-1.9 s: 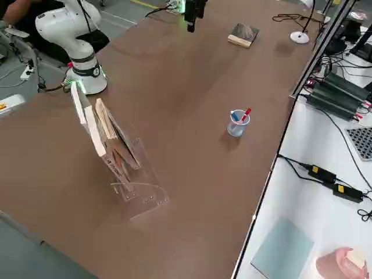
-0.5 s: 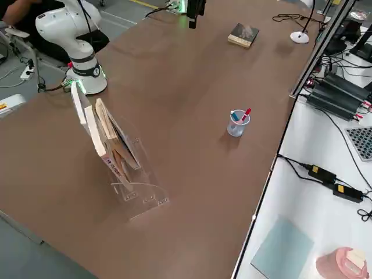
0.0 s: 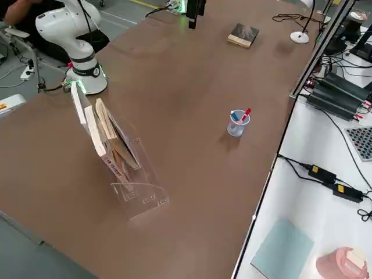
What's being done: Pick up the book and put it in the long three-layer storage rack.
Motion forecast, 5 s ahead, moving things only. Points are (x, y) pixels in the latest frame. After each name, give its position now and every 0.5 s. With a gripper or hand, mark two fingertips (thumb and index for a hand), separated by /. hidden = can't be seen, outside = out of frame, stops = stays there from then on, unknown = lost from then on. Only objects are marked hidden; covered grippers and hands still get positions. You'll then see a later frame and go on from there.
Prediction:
robot's left gripper: outside (258, 2)/(261, 2) (257, 9)/(261, 10) (256, 14)/(260, 17) (253, 16)/(258, 20) (254, 14)/(258, 20) (252, 17)/(255, 24) (252, 19)/(254, 26) (253, 20)/(254, 28) (252, 22)/(253, 29) (252, 23)/(253, 31)

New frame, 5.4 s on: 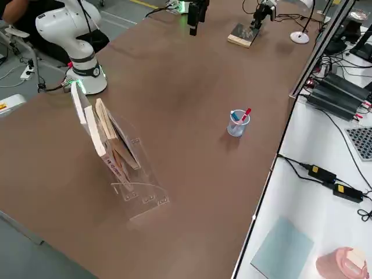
dark-covered paperback book: (244, 35) (244, 35) (243, 36) (243, 36) (242, 36) (242, 37) (245, 34) (250, 30) (251, 24) (250, 17) (249, 10)
robot's left gripper: (252, 24)/(253, 32) (252, 25)/(252, 32) (251, 26)/(252, 33) (251, 28)/(251, 33) (250, 31)/(250, 33) (250, 31)/(250, 31) (251, 30)/(251, 30) (258, 25)/(258, 25) (264, 13)/(264, 14) (263, 5)/(263, 6) (261, 4)/(260, 4)
robot's right gripper: (193, 35)/(201, 22) (193, 35)/(201, 22) (196, 30)/(203, 18) (197, 30)/(204, 17) (196, 33)/(203, 21) (194, 37)/(203, 24) (194, 37)/(204, 26) (195, 37)/(204, 25) (195, 37)/(204, 25) (195, 39)/(203, 27) (196, 45)/(204, 33)

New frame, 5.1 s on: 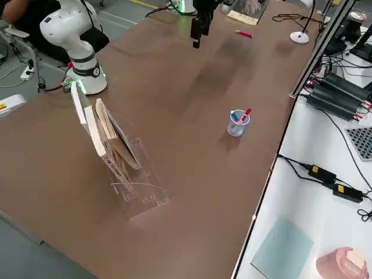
dark-covered paperback book: (249, 8) (245, 12) (245, 14) (245, 15) (241, 22) (237, 29) (235, 33) stops
robot's left gripper: (260, 3)/(260, 3) (253, 3)/(253, 4) (256, 7)/(256, 7) (258, 9)/(257, 9) (253, 16)/(253, 17) (249, 24)/(249, 24) (246, 28)/(246, 28) stops
robot's right gripper: (197, 47)/(205, 35) (203, 56)/(212, 41) (208, 54)/(219, 37) (210, 51)/(221, 31) (214, 49)/(223, 29) (215, 52)/(223, 33) (214, 56)/(221, 37) (214, 55)/(220, 38) (213, 57)/(218, 40) (214, 54)/(218, 37) (214, 52)/(218, 35)

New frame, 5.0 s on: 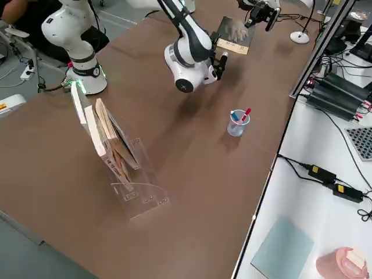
dark-covered paperback book: (234, 35) (235, 35) (235, 35) (235, 35) (235, 37) (234, 44) (233, 51) (223, 66) (212, 80) (201, 95) (185, 110)
robot's left gripper: (247, 28)/(247, 28) (247, 28)/(247, 28) (247, 28)/(247, 28) (248, 28)/(248, 28) (248, 28)/(248, 28) (248, 27)/(248, 28) (250, 25)/(248, 29) (255, 20)/(251, 31) (260, 17)/(258, 30) (265, 12)/(269, 19) (272, 4)/(278, 6)
robot's right gripper: (214, 52)/(218, 35) (214, 49)/(219, 33) (217, 46)/(222, 31) (219, 44)/(224, 30) (221, 40)/(223, 35) (221, 39)/(223, 36) (220, 48)/(222, 45) (213, 61)/(215, 58) (202, 76)/(204, 73) (192, 83)/(195, 81) (177, 93)/(180, 91)

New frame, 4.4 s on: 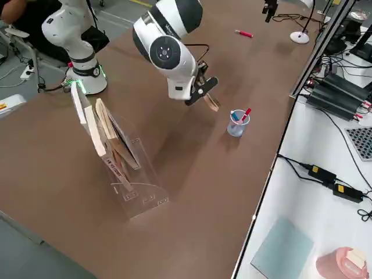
dark-covered paperback book: (204, 92) (189, 107) (174, 120) (164, 130) (155, 139) (150, 142) (146, 146) (142, 149) (141, 151) (141, 154) (142, 157)
robot's left gripper: (264, 14)/(267, 22) (270, 6)/(276, 9) outside outside outside outside outside outside outside stops
robot's right gripper: (195, 82)/(198, 79) (181, 91)/(184, 89) (162, 103)/(166, 101) (152, 110)/(156, 108) (146, 117)/(150, 115) (140, 122)/(144, 121) (138, 124)/(142, 122) (133, 127)/(138, 126) (132, 129)/(136, 128) (132, 133)/(136, 132) (132, 136)/(137, 135)

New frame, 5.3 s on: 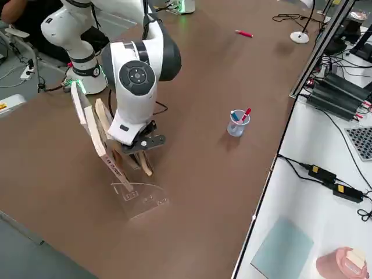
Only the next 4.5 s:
dark-covered paperback book: (143, 158) (145, 160) (147, 162) (148, 164) (150, 166) (150, 165) (148, 164) (145, 164) stops
human hand: outside outside (54, 6)/(59, 11) (51, 16)/(55, 22) (48, 26)/(51, 32) (40, 31)/(42, 37) (35, 34)/(36, 40) (35, 33)/(34, 40) (35, 33)/(33, 40) (24, 31)/(24, 39)
robot's right gripper: (133, 139)/(138, 138) (137, 142)/(141, 141) (140, 142)/(144, 141) (141, 146)/(145, 145) (143, 148)/(147, 146) (143, 150)/(148, 149) (138, 152)/(151, 148) (133, 154)/(152, 147) (132, 152)/(156, 143) (135, 141)/(159, 132)

